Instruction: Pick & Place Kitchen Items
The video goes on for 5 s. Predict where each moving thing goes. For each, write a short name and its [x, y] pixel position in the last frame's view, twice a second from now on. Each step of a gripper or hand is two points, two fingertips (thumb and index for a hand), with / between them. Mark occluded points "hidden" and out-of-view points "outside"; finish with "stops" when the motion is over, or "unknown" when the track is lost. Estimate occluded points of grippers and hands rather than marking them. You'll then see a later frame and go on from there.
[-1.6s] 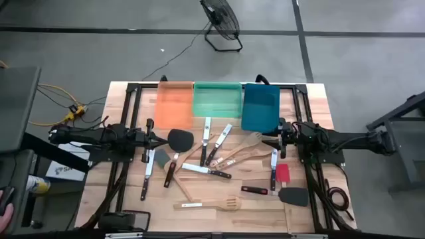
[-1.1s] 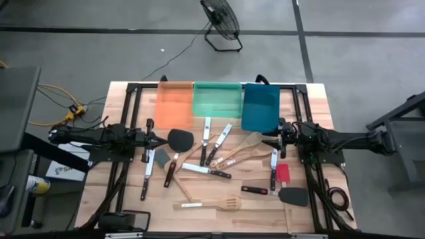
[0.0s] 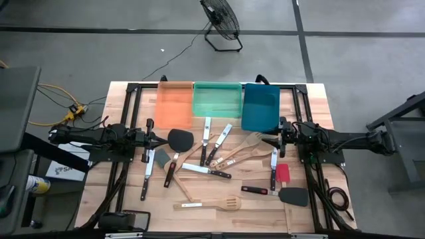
robot's right gripper: [262, 139]/[262, 133] [262, 132]/[263, 127] [262, 131]/[263, 128] [259, 139]/[259, 135] [257, 163]/[259, 158] [265, 190]/[266, 184] [270, 196]/[271, 191] [269, 194]/[270, 190] [268, 193]/[269, 189] [266, 196]/[267, 184] [264, 197]/[265, 185]

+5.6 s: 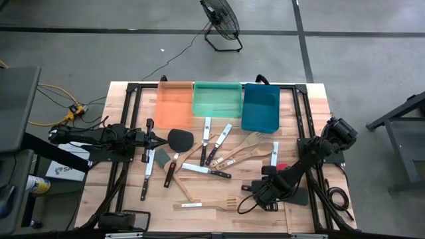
black turner with red-accented handle: [276, 195] [275, 193] [267, 190] [255, 161] [242, 132] [231, 107] [229, 97] [222, 94] [220, 92] stops
robot's right gripper: [265, 193]/[265, 186] [265, 193]/[265, 189] [254, 188]/[254, 183] [243, 163]/[244, 158] [229, 129]/[230, 125] [215, 104]/[216, 99] [218, 94]/[218, 90] [213, 97]/[212, 93] stops

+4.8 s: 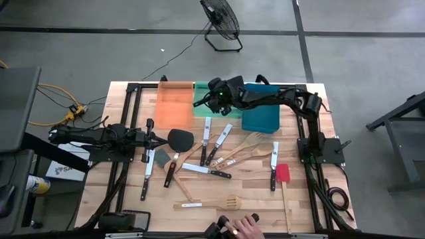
human hand: [226, 223]/[235, 221] [226, 222]/[235, 220] [225, 223]/[235, 221] [225, 224]/[236, 222] [228, 222]/[238, 221] [230, 216]/[240, 214] [233, 216]/[242, 214] [235, 219]/[244, 216] [238, 223]/[245, 220] stops
robot's right gripper: [212, 97]/[210, 94] [212, 98]/[210, 93] [213, 99]/[210, 93] [213, 99]/[210, 94] [215, 100]/[212, 94] [216, 98]/[214, 92] [215, 98]/[214, 93] [216, 92]/[216, 92] [219, 96]/[219, 95] stops

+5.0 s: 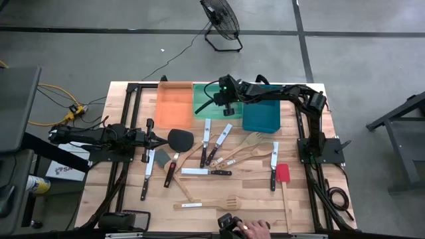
human hand: [238, 224]/[245, 222] [240, 222]/[248, 224] [250, 230]/[254, 233] outside outside outside outside outside outside outside outside
robot's right gripper: [218, 98]/[218, 97] [219, 99]/[219, 95] [221, 93]/[224, 87] [236, 117]/[238, 111] [247, 138]/[248, 131] [252, 151]/[251, 142] [252, 161]/[250, 151] [248, 162]/[246, 153] [250, 161]/[249, 152] [251, 160]/[250, 153] [251, 158]/[251, 155]

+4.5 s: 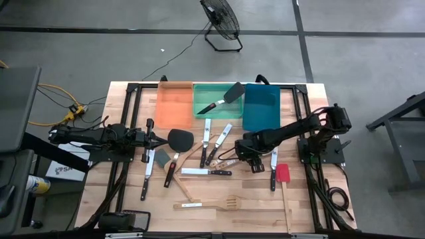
wooden spoon: [245, 157] [246, 156] [247, 156] [248, 153] [249, 135] [258, 116] [270, 110] [270, 106] [270, 106] [267, 105] [266, 105]
robot's right gripper: [251, 160]/[250, 153] [251, 158]/[251, 155] [251, 158]/[251, 156] [250, 158]/[251, 155] [250, 137]/[251, 135] [259, 120]/[261, 118] [269, 114]/[271, 113] [268, 108]/[271, 107] [270, 112]/[273, 111] [266, 108]/[269, 107] [266, 109]/[268, 108]

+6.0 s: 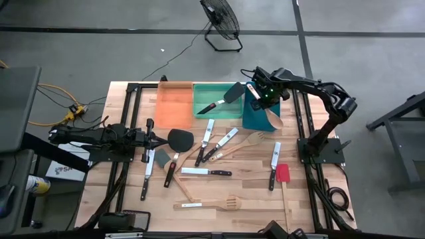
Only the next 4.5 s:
robot's right gripper: [264, 109]/[267, 108] [264, 109]/[267, 108] [266, 110]/[270, 108] [268, 115]/[273, 113] [277, 130]/[282, 127] [282, 156]/[288, 154] [282, 178]/[294, 176] [279, 189]/[289, 188] stops

